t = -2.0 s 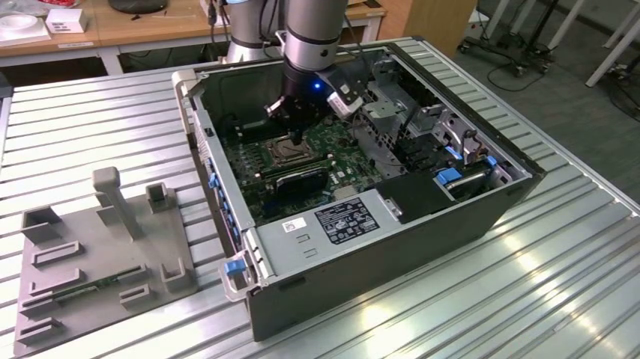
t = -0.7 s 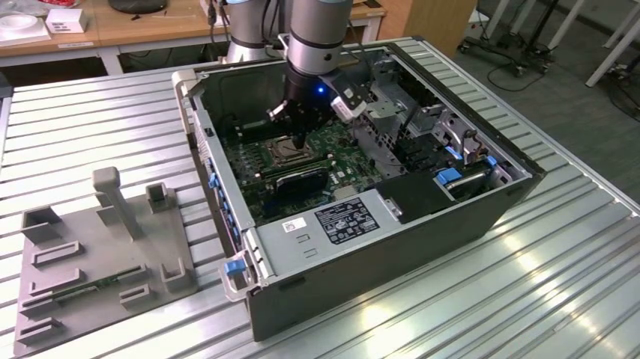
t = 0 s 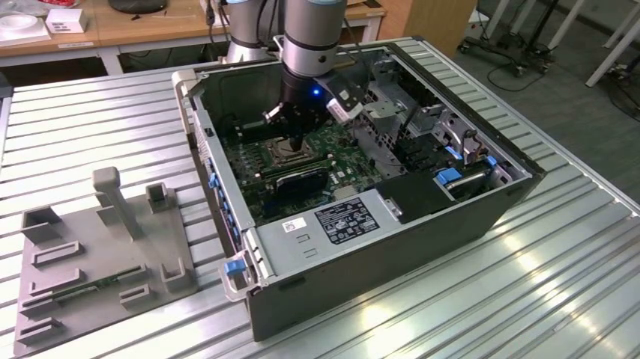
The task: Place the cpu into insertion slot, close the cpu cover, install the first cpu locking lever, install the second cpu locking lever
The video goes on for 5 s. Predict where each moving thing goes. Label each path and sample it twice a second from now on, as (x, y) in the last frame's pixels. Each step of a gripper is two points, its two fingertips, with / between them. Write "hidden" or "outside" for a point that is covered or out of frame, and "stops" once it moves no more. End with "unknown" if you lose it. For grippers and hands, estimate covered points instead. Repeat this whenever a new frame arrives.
gripper: (297, 148)/(297, 149) (296, 150)/(296, 150) (296, 151)/(296, 151) (293, 153)/(293, 153) (291, 156)/(291, 156) (289, 158)/(289, 159) (288, 160)/(288, 160) (288, 160)/(288, 160) (288, 160)/(287, 160) (285, 161)/(285, 161) (282, 162)/(282, 162)

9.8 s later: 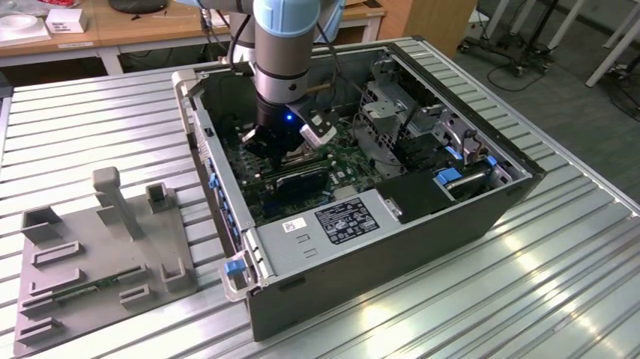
gripper: (278, 169)/(278, 169) (278, 168)/(278, 168) (278, 166)/(278, 166) (278, 163)/(278, 163) (278, 158)/(278, 158) (278, 152)/(278, 152) (278, 148)/(278, 149) (279, 148)/(279, 148) (287, 146)/(286, 146) (296, 143)/(296, 144) (296, 141)/(296, 141)

